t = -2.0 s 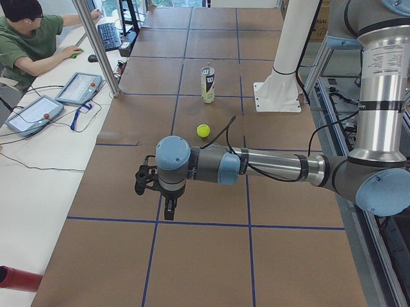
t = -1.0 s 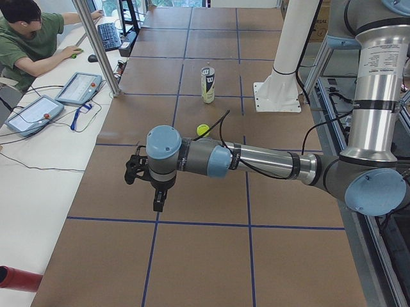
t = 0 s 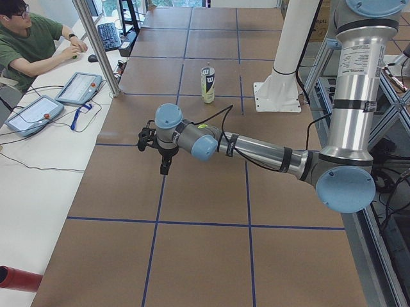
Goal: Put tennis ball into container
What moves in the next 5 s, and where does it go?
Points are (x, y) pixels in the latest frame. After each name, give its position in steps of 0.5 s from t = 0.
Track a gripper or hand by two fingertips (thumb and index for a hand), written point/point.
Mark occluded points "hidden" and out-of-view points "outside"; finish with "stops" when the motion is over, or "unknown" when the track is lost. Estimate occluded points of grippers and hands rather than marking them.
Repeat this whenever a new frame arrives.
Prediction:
yellow tennis ball: (203, 130) (203, 130) (203, 130) (203, 130) (203, 130) (203, 128) (203, 110) (202, 82) (202, 65) (205, 69) (207, 73)
black robot gripper: (164, 175)/(165, 170) (178, 158)/(180, 153) (193, 141)/(194, 136) (201, 137)/(202, 130) (204, 137)/(204, 129) (204, 135)/(204, 127) (204, 116)/(204, 108) (204, 88)/(203, 80) (205, 70)/(203, 62) (208, 70)/(206, 63) (210, 70)/(209, 63)

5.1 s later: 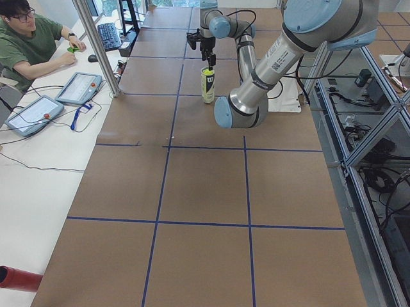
black robot gripper: (211, 70)/(209, 63) (209, 70)/(208, 65) (184, 94)/(185, 90) (178, 139)/(179, 134) (179, 189)/(180, 184) (181, 240)/(182, 234) (179, 241)/(180, 235) (177, 239)/(179, 233) (176, 238)/(178, 232) (176, 237)/(177, 230) (175, 235)/(176, 229)
human hand on the right: (74, 47)/(81, 49) (74, 47)/(81, 49) (74, 47)/(81, 49) (74, 47)/(80, 49) (73, 46)/(80, 48) (73, 46)/(79, 48) (56, 50)/(61, 48) outside outside outside outside

